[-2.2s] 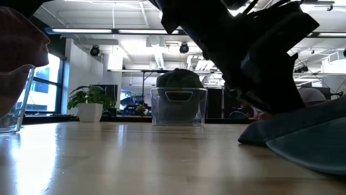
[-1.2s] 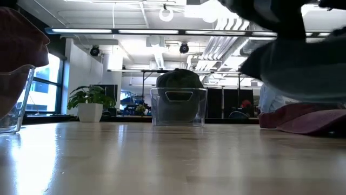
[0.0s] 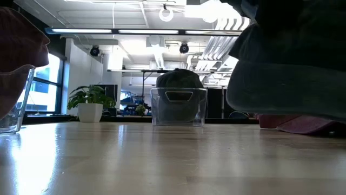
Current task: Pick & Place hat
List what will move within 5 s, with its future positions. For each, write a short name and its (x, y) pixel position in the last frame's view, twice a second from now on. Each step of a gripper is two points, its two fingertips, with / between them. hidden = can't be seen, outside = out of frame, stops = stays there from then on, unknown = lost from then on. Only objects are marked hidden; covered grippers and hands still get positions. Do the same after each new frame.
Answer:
dark green baseball cap: (297, 61) (307, 4) (297, 19) (286, 33) (243, 44) (198, 48) (182, 76) (180, 89) (180, 92) stops
robot's left gripper: (275, 23)/(275, 23) (216, 9)/(224, 15) (283, 21)/(294, 23) (282, 100)/(288, 105) (171, 47)/(171, 51) (145, 48)/(146, 50) (156, 83)/(157, 84) (150, 86)/(151, 87) (146, 80)/(148, 81) stops
robot's right gripper: (345, 7)/(340, 11) outside outside outside outside (187, 18)/(186, 18) (182, 62)/(181, 62) (179, 74)/(179, 74) (182, 81)/(180, 78) (183, 55)/(182, 50) (185, 67)/(185, 67)

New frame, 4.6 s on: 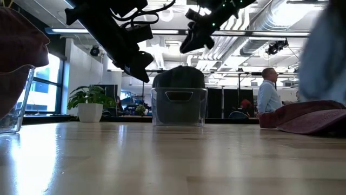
maroon baseball cap: (310, 118) (310, 118) (310, 118) (310, 118) (307, 118) (300, 119) (293, 119) (286, 119) (284, 120) stops
robot's left gripper: (147, 80)/(148, 82) (147, 80)/(149, 81) (161, 64)/(162, 64) (161, 31)/(162, 31) (163, 15)/(164, 14) (167, 15)/(167, 13) (196, 5)/(196, 2) (196, 5)/(195, 2) (193, 9)/(193, 6) (212, 4)/(213, 2) (221, 60)/(223, 60)
robot's right gripper: (183, 52)/(181, 48) (185, 74)/(184, 74) (184, 57)/(184, 57) (233, 26)/(233, 26) (290, 71)/(292, 72) (311, 118)/(311, 118) (275, 76)/(274, 78) (276, 115)/(269, 117) (264, 128)/(264, 128) (267, 60)/(267, 61) (257, 103)/(251, 108)

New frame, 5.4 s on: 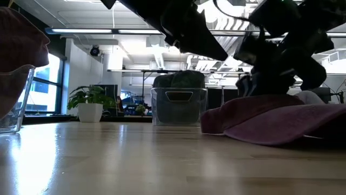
maroon baseball cap: (275, 120) (273, 120) (270, 120) (267, 119) (256, 104) (243, 86) (240, 76) (245, 73) (243, 69) (243, 75) (258, 79)
robot's left gripper: (224, 58)/(225, 58) (227, 58)/(230, 57) (226, 120)/(237, 115) (238, 130)/(239, 129) (236, 74)/(236, 74) (237, 42)/(237, 42) (250, 34)/(250, 34) (257, 23)/(257, 23) (248, 22)/(248, 22) (228, 14)/(229, 18) outside
robot's right gripper: (240, 116)/(239, 117) (243, 64)/(243, 64) (270, 20)/(270, 20) (281, 13)/(281, 13) (289, 48)/(288, 48) (270, 54)/(264, 54) (261, 49)/(253, 47) (258, 65)/(243, 67) (263, 48)/(262, 49) (271, 20)/(270, 20) (271, 16)/(270, 16)

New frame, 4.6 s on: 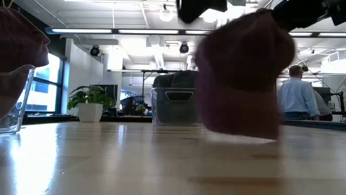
maroon baseball cap: (243, 76) (262, 80) (273, 86) (274, 86) (284, 87) (260, 72) (227, 44) (163, 16) hidden hidden hidden
robot's left gripper: (223, 6)/(225, 13) (236, 12)/(241, 18) (258, 26)/(262, 28) (269, 28)/(270, 21) (283, 38)/(285, 29) (287, 27)/(287, 27) outside outside outside outside outside
robot's right gripper: (271, 16)/(270, 16) (273, 17)/(273, 17) (282, 23)/(281, 23) (282, 23)/(281, 23) (282, 22)/(281, 23) (281, 23)/(279, 24) (286, 32)/(276, 39) (291, 50)/(280, 56) (289, 43)/(278, 49) (289, 43)/(278, 49) (285, 44)/(276, 50)

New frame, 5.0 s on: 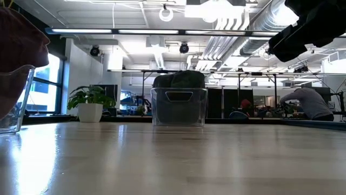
maroon baseball cap: hidden (3, 1) hidden hidden hidden hidden (1, 33) (4, 57) (4, 68) (4, 68) (9, 71)
robot's right gripper: (285, 44)/(276, 50) (272, 43)/(264, 47) (250, 38)/(246, 41) (241, 40)/(239, 42) (230, 55)/(228, 57) (228, 50)/(225, 52) (228, 49)/(226, 51) (229, 49)/(226, 52) (229, 49)/(226, 52) (231, 50)/(227, 53) (233, 48)/(229, 51)

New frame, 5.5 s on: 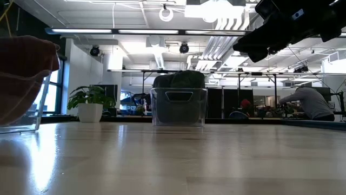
robot's left gripper: outside outside (150, 23)/(150, 23) (108, 17)/(108, 17) (90, 35)/(90, 35) (87, 49)/(87, 49) (90, 52)/(90, 52) (89, 56)/(89, 56) (82, 53)/(82, 53) stops
robot's right gripper: (238, 43)/(233, 48) (286, 22)/(282, 25) (262, 5)/(262, 5) (264, 22)/(264, 22) (277, 17)/(277, 17) (273, 32)/(273, 32) (267, 51)/(267, 51) (274, 49)/(274, 49) stops

